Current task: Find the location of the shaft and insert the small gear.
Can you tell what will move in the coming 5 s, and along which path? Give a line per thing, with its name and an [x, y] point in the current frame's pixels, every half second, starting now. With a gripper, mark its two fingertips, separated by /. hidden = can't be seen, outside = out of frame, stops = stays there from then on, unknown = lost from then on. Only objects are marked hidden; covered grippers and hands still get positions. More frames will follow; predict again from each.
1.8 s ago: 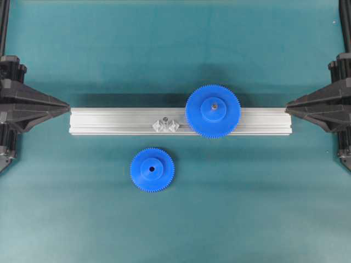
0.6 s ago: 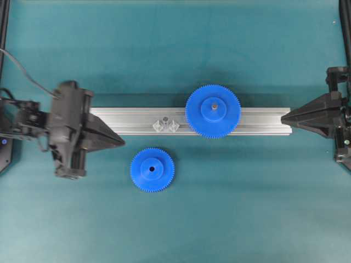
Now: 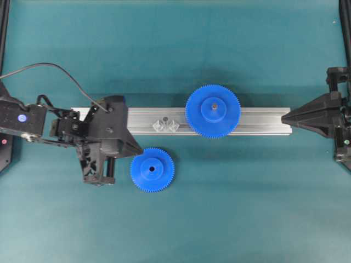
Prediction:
left gripper: [143, 150]/[143, 152] [147, 154]/[146, 163] [151, 153]/[149, 173] [154, 152]/[150, 180] [154, 152]/[150, 181] [154, 153]/[150, 182] [154, 155]/[150, 182] stops

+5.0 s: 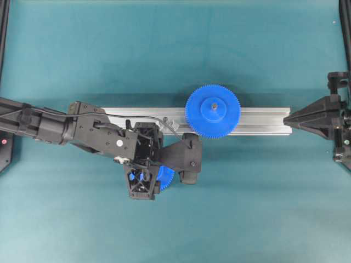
small blue gear: [152, 170] [152, 170] [152, 170] [157, 168] [155, 166] [155, 161] [162, 144] [165, 128] [166, 121] stops
left gripper: [154, 158]/[151, 181] [153, 159]/[151, 180] [153, 159]/[151, 180] [158, 157]/[156, 178] [156, 155]/[154, 176] [156, 150]/[154, 171] [163, 133]/[161, 154] [166, 117]/[164, 139] [167, 110]/[166, 132] stops

